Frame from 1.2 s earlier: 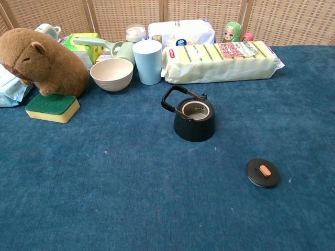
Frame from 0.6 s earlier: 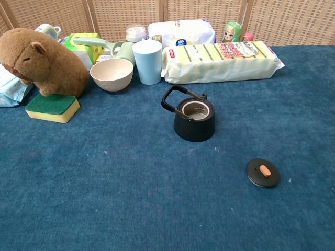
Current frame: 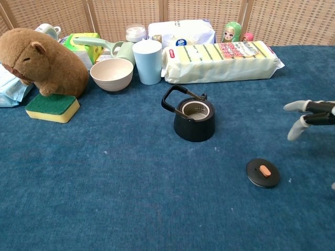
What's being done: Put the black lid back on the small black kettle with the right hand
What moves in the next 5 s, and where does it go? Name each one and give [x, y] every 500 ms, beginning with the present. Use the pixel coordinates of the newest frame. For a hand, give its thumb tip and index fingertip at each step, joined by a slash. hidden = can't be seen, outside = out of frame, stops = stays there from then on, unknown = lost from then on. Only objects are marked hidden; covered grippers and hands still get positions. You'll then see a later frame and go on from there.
black lid with orange knob: [263, 173] [263, 173] [263, 173] [263, 173] [264, 174] [264, 176] [262, 174] [254, 151] [232, 115] [204, 90] [195, 99]
five-fingered robot hand: [332, 187]/[290, 139] [299, 188]/[264, 142] [288, 193]/[255, 149] [281, 196]/[251, 155] [278, 197]/[250, 160] [274, 196]/[249, 162] [270, 191]/[248, 159] [261, 168]/[240, 137] [238, 131]/[220, 102] [209, 104]/[197, 79] [198, 112]/[188, 89]

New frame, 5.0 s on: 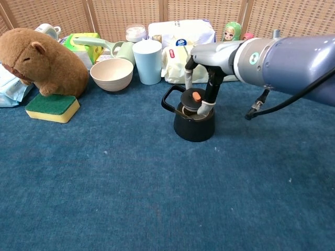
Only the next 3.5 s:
black lid with orange knob: [195, 99] [189, 100] [192, 101] [196, 103] [196, 109] stops
five-fingered robot hand: [198, 112]/[188, 89] [192, 113]/[183, 90] [197, 114]/[187, 91] [200, 114]/[190, 92] [204, 110]/[191, 87] [223, 96]/[206, 62] [255, 64]/[241, 1] outside

